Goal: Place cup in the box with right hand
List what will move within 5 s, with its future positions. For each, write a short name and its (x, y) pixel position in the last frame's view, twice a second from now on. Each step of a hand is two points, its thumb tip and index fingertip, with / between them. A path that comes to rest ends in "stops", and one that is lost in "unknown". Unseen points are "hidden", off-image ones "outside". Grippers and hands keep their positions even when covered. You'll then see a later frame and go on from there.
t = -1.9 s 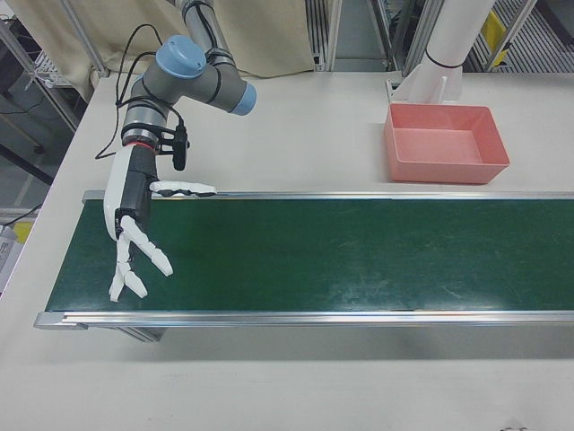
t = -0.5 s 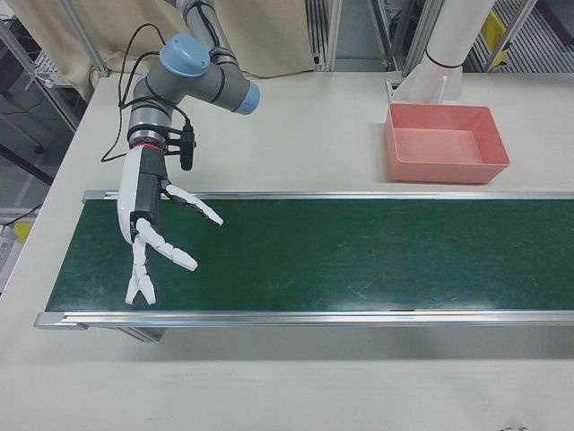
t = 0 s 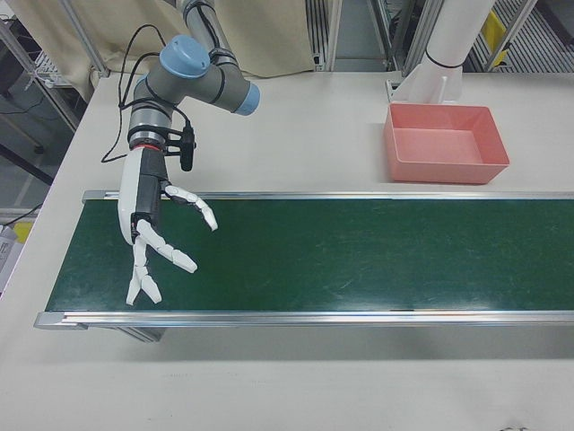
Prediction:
white five-fingered robot hand: (215, 228)/(195, 270) (221, 218)/(195, 272) (227, 208)/(196, 274) (233, 198)/(196, 276) (234, 194)/(197, 277) (234, 191)/(198, 277) (235, 191)/(199, 277) (235, 192)/(200, 277) stops

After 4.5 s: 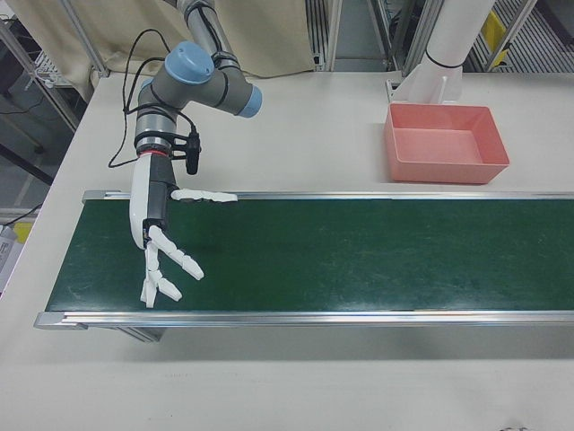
blue plastic cup: hidden hidden (570, 239) (552, 239) (523, 238) (493, 238) (462, 238) (432, 238) (406, 237) (376, 237) (338, 237)
white five-fingered robot hand: (237, 198)/(202, 277) (237, 196)/(202, 277) (237, 194)/(203, 277) (236, 194)/(202, 280) (235, 196)/(201, 284) (237, 198)/(203, 286) (240, 199)/(207, 288) (243, 201)/(211, 289) (253, 206)/(224, 290) (260, 207)/(236, 290) (261, 203)/(239, 287)

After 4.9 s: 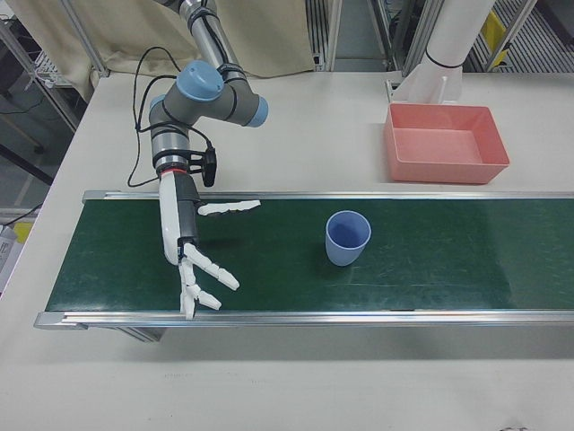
blue plastic cup: (347, 237) (313, 237) (279, 238) (253, 235) (281, 213) (309, 191) (328, 175) hidden hidden (429, 133) (444, 163)
white five-fingered robot hand: (259, 203)/(237, 287) (267, 205)/(247, 285) (276, 207)/(258, 282) (286, 206)/(272, 273) (308, 182)/(303, 230) (330, 159)/(333, 187) (368, 131)/(378, 142) (442, 96)/(456, 95) (473, 74)/(499, 88) (473, 55)/(512, 96) (455, 53)/(498, 100)

